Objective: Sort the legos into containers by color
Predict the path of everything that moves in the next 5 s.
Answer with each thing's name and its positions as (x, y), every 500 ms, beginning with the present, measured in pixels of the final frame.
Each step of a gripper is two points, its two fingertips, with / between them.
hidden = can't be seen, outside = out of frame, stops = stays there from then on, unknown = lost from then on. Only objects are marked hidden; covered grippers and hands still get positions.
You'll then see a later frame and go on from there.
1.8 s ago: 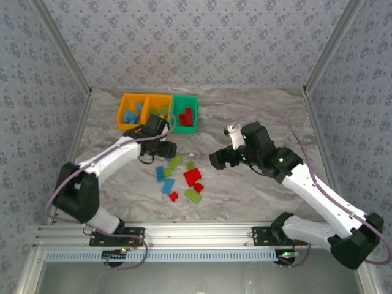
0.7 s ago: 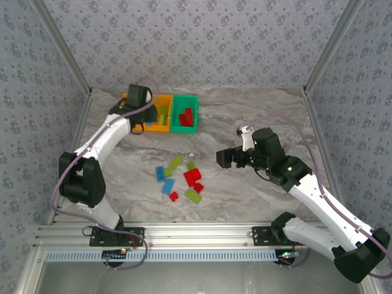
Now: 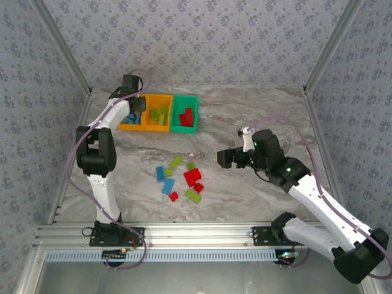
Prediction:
medium red lego brick: (195, 175) (195, 175) (191, 154) (186, 132) (181, 119) (178, 118) stops
long lime green lego brick: (176, 162) (176, 162) (176, 162) (176, 162) (176, 162) (176, 162) (176, 162) hidden hidden hidden (162, 111)
robot's left gripper: (130, 105)/(141, 104) (163, 128)/(174, 132) (150, 154)/(165, 169) (147, 155)/(165, 173) (142, 153)/(162, 169) (142, 154)/(162, 168) (157, 157)/(175, 165) (169, 161)/(179, 166) (172, 160)/(178, 163) (152, 108)/(158, 108) (155, 103)/(164, 103)
robot's right gripper: (219, 154)/(238, 149) (199, 162)/(217, 158) (192, 173)/(200, 171) (195, 152)/(201, 151) (184, 107)/(190, 106) (184, 112)/(195, 109) (196, 152)/(210, 144) (207, 172)/(221, 167) (206, 171)/(221, 166) (206, 166)/(221, 163) (210, 166)/(226, 163)

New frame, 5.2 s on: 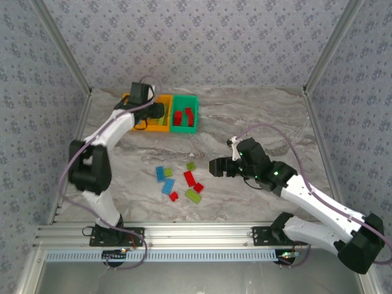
small lime green lego brick: (190, 166) hidden hidden hidden hidden hidden (165, 120) stops
long blue lego brick: (160, 174) (160, 174) (160, 174) (160, 174) (160, 174) (160, 174) (160, 174) (160, 174) (160, 174) (155, 161) (133, 102)
robot's left gripper: (151, 110)/(161, 110) (159, 138)/(170, 146) (157, 162)/(171, 182) (145, 154)/(163, 172) (138, 150)/(158, 166) (137, 150)/(158, 165) (140, 154)/(163, 159) (147, 164)/(164, 160) (155, 169)/(166, 166) (153, 159)/(159, 157) (121, 100)/(126, 98)
robot's right gripper: (210, 165)/(226, 163) (191, 168)/(207, 165) (183, 167)/(194, 164) (180, 141)/(186, 139) (163, 110)/(168, 107) (159, 112)/(169, 106) (181, 125)/(197, 114) (205, 168)/(222, 156) (206, 169)/(224, 160) (205, 169)/(223, 161) (202, 165)/(220, 157)

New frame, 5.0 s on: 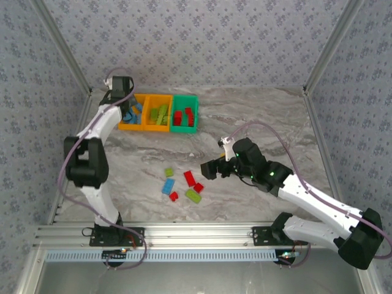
long red lego brick: (189, 178) (189, 178) (189, 178) (191, 178) (191, 165) (188, 143) (185, 121) stops
robot's left gripper: (121, 101)/(126, 98) (123, 100)/(133, 96) (152, 121)/(164, 123) (145, 161)/(159, 171) (139, 161)/(158, 173) (135, 158)/(155, 169) (134, 158)/(154, 168) (132, 158)/(150, 155) (159, 171)/(174, 168) (164, 172)/(170, 170) (155, 119)/(161, 118)
robot's right gripper: (202, 165)/(220, 157) (202, 165)/(220, 158) (195, 169)/(213, 164) (187, 178)/(199, 173) (188, 155)/(193, 153) (186, 104)/(192, 103) (181, 111)/(191, 107) (181, 148)/(197, 132) (196, 178)/(212, 164) (195, 176)/(211, 163) (195, 172)/(212, 160)

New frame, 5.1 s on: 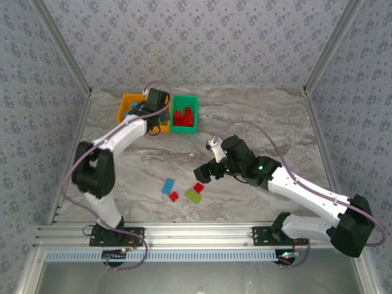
square red lego brick: (198, 187) (198, 187) (198, 187) hidden hidden hidden hidden hidden (179, 112) stops
long blue lego brick: (168, 186) (168, 186) (168, 186) (168, 186) (168, 186) (168, 186) (168, 186) (168, 186) (168, 186) (167, 183) (165, 177)
robot's left gripper: (156, 113)/(162, 112) (153, 103)/(163, 102) (163, 128)/(174, 131) (165, 169)/(177, 191) (161, 169)/(172, 193) (150, 157)/(167, 177) (151, 157)/(167, 177) (150, 157)/(167, 177) (151, 158)/(171, 165) (162, 175)/(177, 177) (166, 182)/(173, 183)
robot's right gripper: (196, 171)/(213, 159) (205, 168)/(223, 159) (199, 175)/(217, 169) (192, 187)/(205, 181) (196, 184)/(202, 181) (187, 122)/(194, 119) (179, 102)/(186, 99) (179, 110)/(192, 105) (179, 153)/(195, 139) (202, 181)/(218, 170) (204, 178)/(220, 169)

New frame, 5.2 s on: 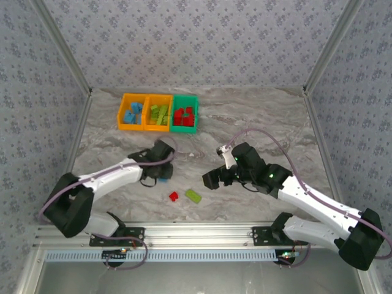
long blue lego brick: (164, 175) hidden (137, 115) hidden hidden (137, 115) stops
wide lime green lego brick: (193, 196) (193, 196) (193, 196) (193, 196) hidden hidden (168, 122) (156, 114) (154, 118) stops
robot's left gripper: (162, 170)/(168, 171) (134, 109)/(140, 108) (132, 108)/(141, 107) (161, 127)/(172, 130) (165, 175)/(172, 189) (165, 177)/(172, 200) (140, 148)/(160, 164) (136, 146)/(156, 159) (137, 147)/(157, 160) (153, 160)/(172, 170) (164, 180)/(179, 189)
robot's right gripper: (204, 177)/(221, 169) (201, 170)/(218, 162) (200, 169)/(218, 161) (191, 184)/(208, 174) (191, 198)/(200, 191) (188, 177)/(193, 174) (166, 114)/(171, 111) (153, 104)/(164, 100) (166, 123)/(178, 115) (193, 145)/(208, 134) (206, 175)/(222, 163)

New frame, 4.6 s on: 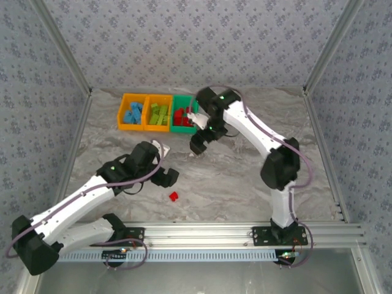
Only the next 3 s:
small red lego brick: (173, 196) (173, 196) hidden hidden hidden hidden (184, 115)
robot's left gripper: (155, 163)/(174, 173) (166, 181)/(179, 189) (173, 192)/(180, 197) (182, 173)/(187, 176) (184, 117)/(188, 119) (181, 103)/(188, 105) (138, 122)/(158, 125)
robot's right gripper: (197, 152)/(212, 140) (207, 179)/(223, 168) (207, 177)/(224, 169) (206, 173)/(223, 165) (212, 165)/(232, 158) (222, 163)/(243, 158) (266, 151)/(289, 156)

